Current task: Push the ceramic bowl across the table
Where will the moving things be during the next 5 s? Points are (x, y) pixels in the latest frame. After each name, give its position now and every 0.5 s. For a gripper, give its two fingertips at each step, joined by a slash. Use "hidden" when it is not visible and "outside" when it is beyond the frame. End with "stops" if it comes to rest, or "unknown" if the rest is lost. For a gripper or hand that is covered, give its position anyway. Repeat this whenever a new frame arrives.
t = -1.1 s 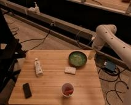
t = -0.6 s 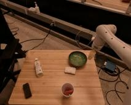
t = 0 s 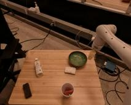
green ceramic bowl: (78, 59) (78, 59) (78, 59) (78, 59) (78, 59) (78, 59) (78, 59) (76, 59) (72, 58) (68, 57) (63, 56)
robot's right gripper: (90, 59)/(95, 51) (91, 58)/(94, 53) (93, 55)/(93, 54) (94, 56)/(95, 55) (94, 57)/(94, 56) (94, 60)/(94, 59) (93, 62)/(94, 62) (89, 62)/(90, 62) (83, 61)/(83, 60) (78, 61)/(78, 61) (72, 61)/(73, 60)

